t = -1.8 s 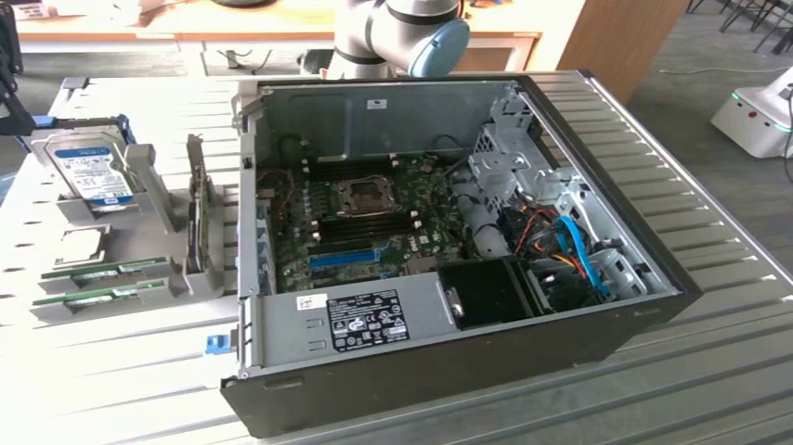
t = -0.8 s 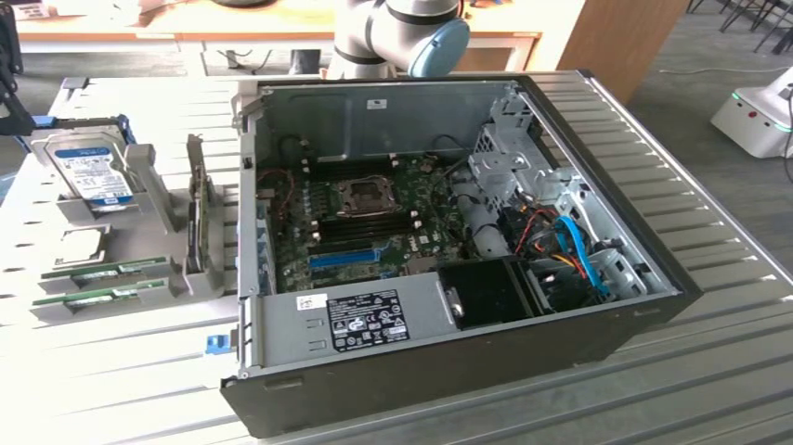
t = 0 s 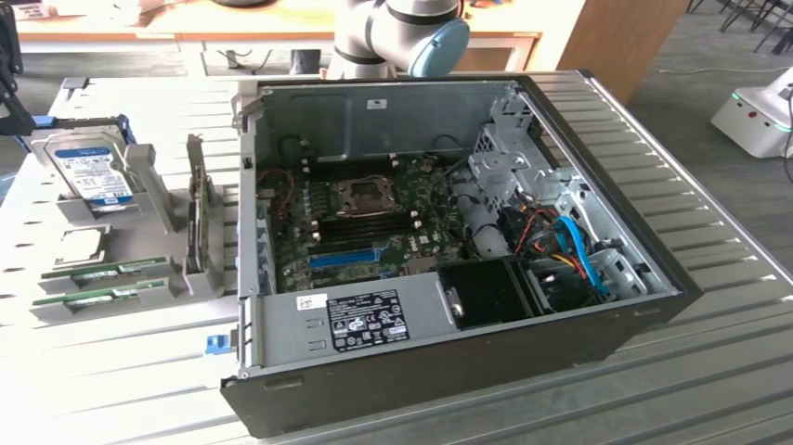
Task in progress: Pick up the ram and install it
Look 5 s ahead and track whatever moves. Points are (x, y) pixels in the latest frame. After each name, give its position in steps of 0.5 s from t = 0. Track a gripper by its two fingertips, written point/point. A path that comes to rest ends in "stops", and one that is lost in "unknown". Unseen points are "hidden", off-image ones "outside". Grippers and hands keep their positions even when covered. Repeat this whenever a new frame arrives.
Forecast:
black robot gripper: (33, 124)/(21, 135) (33, 124)/(21, 135) (33, 124)/(21, 135) (34, 124)/(22, 137) (35, 123)/(23, 138) (36, 122)/(24, 140) (36, 122)/(24, 141) (33, 127)/(21, 145) (30, 132)/(18, 150) (28, 136)/(15, 156) (27, 137)/(15, 157)

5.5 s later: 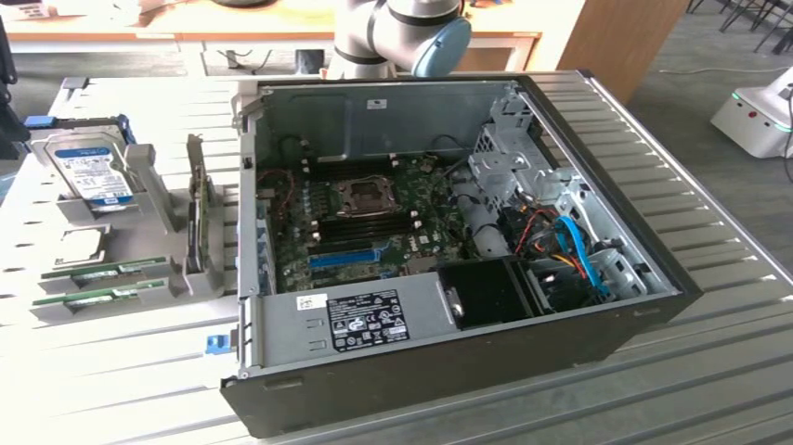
black robot gripper: (27, 137)/(15, 157) (30, 141)/(18, 161) (32, 145)/(20, 164) (35, 148)/(23, 168) (37, 152)/(26, 172) (41, 157)/(30, 177) (44, 162)/(33, 182) (47, 167)/(36, 185) (51, 172)/(40, 190) (55, 176)/(44, 195) (58, 181)/(48, 200)

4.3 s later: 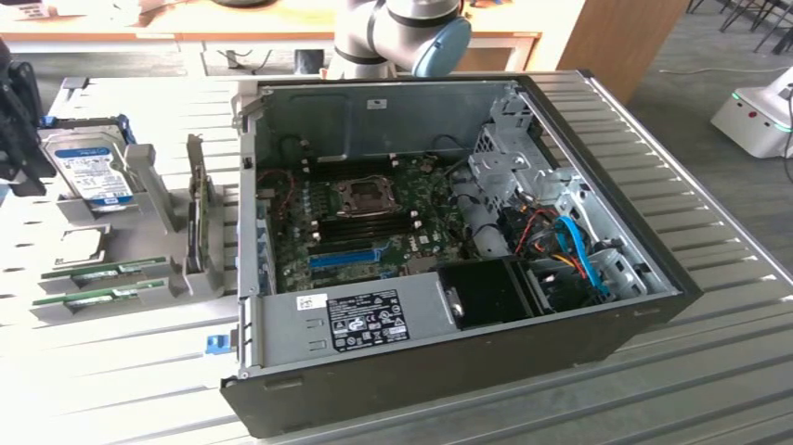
black robot gripper: (53, 174)/(42, 193) (57, 179)/(46, 198) (60, 184)/(50, 203) (63, 189)/(54, 208) (67, 194)/(57, 212) (70, 198)/(60, 217) (74, 202)/(64, 221) (77, 207)/(67, 226) (80, 211)/(70, 230) (83, 216)/(73, 234) (86, 220)/(77, 239)

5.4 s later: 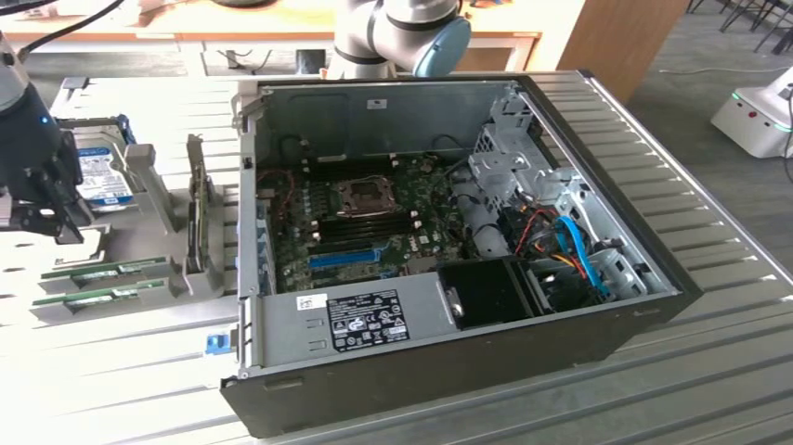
black robot gripper: (88, 224)/(79, 242) (89, 226)/(81, 244) (91, 227)/(82, 246) (92, 229)/(83, 248) (92, 231)/(83, 249) (90, 234)/(82, 252) (89, 237)/(81, 255) (87, 241)/(80, 259) (86, 244)/(79, 263) (85, 248)/(78, 267) (84, 251)/(77, 270)

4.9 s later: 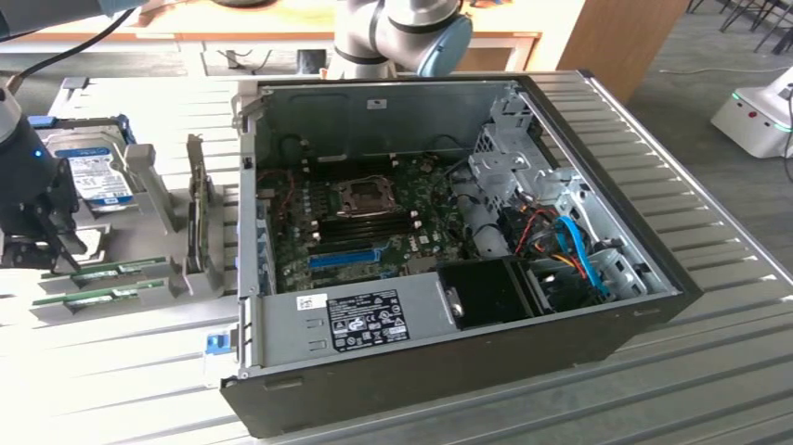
black robot gripper: (84, 251)/(77, 269) (84, 252)/(77, 270) (84, 252)/(77, 271) (85, 253)/(78, 272) (87, 255)/(79, 274) (89, 258)/(82, 277) (91, 261)/(83, 279) (93, 263)/(85, 282) (94, 266)/(87, 284) stops

